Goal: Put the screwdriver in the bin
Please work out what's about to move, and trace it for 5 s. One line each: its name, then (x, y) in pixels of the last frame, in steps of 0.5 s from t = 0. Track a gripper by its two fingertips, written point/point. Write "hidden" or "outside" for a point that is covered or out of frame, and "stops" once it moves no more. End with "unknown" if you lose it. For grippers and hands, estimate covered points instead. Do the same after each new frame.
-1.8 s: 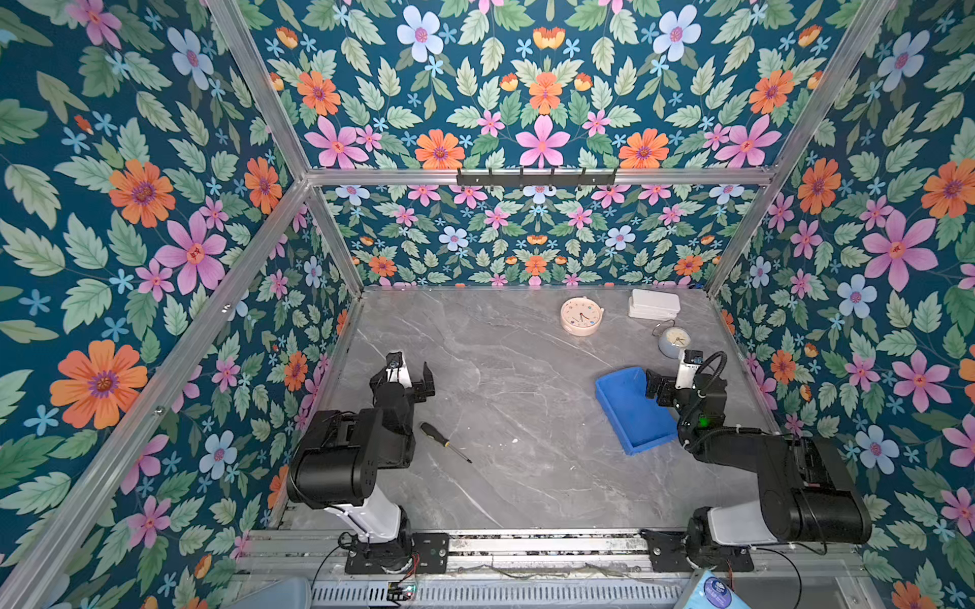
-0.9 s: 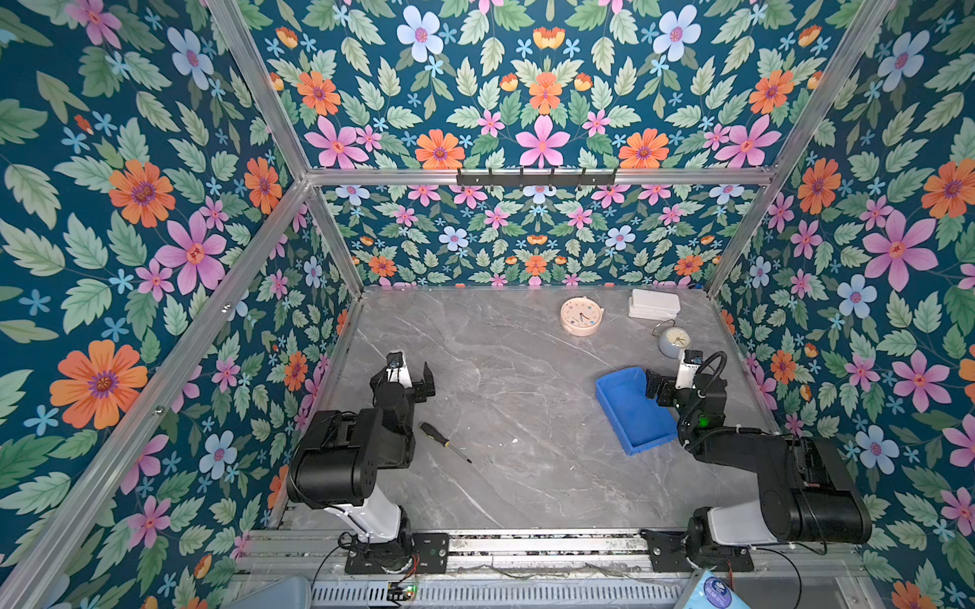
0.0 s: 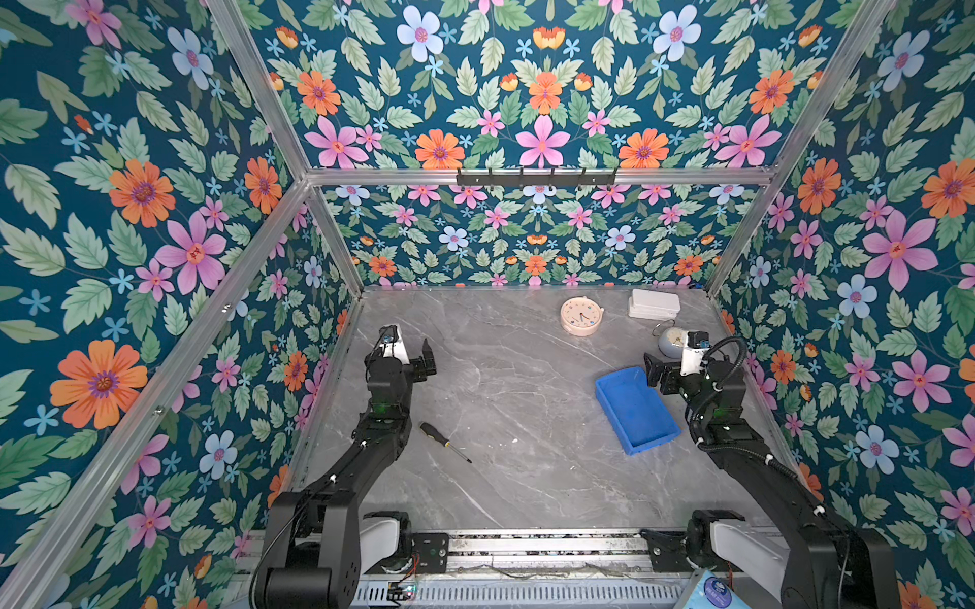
black and yellow screwdriver: (443, 440) (443, 440) (443, 440) (443, 440) (441, 442) (439, 444) (442, 424) (464, 388) (506, 361) (530, 350) (537, 347)
robot's left gripper: (385, 346)/(425, 341) (407, 383)/(443, 368) (413, 435)/(442, 411) (424, 436)/(444, 418) (425, 444)/(440, 430) (429, 441)/(434, 436) (431, 420)/(437, 413) (450, 379)/(456, 373) (503, 342)/(508, 338) (530, 334)/(535, 332) (533, 333)/(538, 331)
robot's right gripper: (645, 355)/(683, 352) (590, 372)/(622, 349) (546, 419)/(566, 383) (544, 425)/(562, 387) (542, 431)/(559, 392) (541, 439)/(555, 399) (540, 437)/(555, 397) (544, 407)/(564, 384) (540, 380)/(559, 372) (537, 364)/(544, 364) (539, 366)/(540, 366)

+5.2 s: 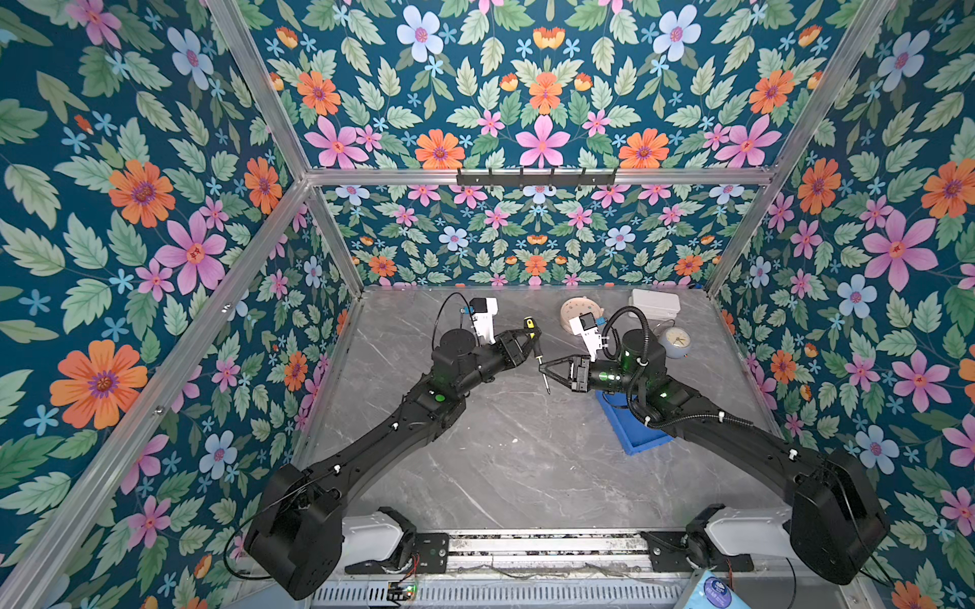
black and yellow screwdriver: (538, 347) (556, 347) (599, 359) (636, 385) (634, 400) stops
robot's left gripper: (534, 333)/(539, 331) (526, 330)/(547, 324) (531, 327)/(561, 342) (557, 351)/(581, 386) (559, 365)/(580, 404) (556, 372)/(575, 411) (545, 370)/(568, 406) (475, 347)/(509, 363) (410, 359)/(449, 361) (387, 368)/(426, 364) (385, 372)/(423, 367)
robot's right gripper: (541, 366)/(541, 366) (558, 362)/(558, 362) (604, 377)/(605, 376) (644, 401)/(646, 400) (643, 411)/(644, 410) (642, 416)/(643, 415) (633, 405)/(656, 394) (657, 370)/(698, 370) (655, 374)/(694, 378) (650, 376)/(688, 380) (647, 375)/(684, 378)

